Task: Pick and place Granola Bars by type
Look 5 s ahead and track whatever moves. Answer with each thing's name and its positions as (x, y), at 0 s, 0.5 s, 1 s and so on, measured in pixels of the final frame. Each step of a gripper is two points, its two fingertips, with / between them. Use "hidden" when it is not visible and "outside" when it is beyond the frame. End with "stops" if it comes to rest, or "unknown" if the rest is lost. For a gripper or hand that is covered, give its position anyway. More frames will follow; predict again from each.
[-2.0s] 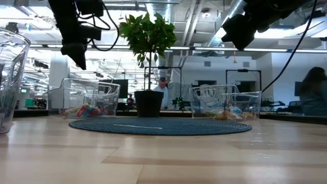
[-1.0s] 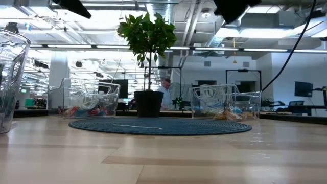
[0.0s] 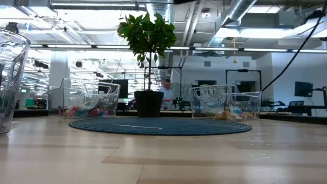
robot's left gripper: outside outside outside (81, 1)/outside (83, 9)/(80, 2) (89, 26)/(85, 21) (89, 31)/(86, 25) (89, 31)/(86, 26) (90, 37)/(87, 32) (90, 39)/(87, 35) (90, 48)/(88, 46)
robot's right gripper: (173, 5)/(175, 5) outside (223, 2)/(223, 7) (233, 18)/(230, 23) (244, 26)/(241, 30) (252, 15)/(245, 21) (247, 19)/(241, 26) (252, 23)/(249, 27) (263, 33)/(257, 35) (257, 41)/(252, 43) (257, 47)/(252, 49)

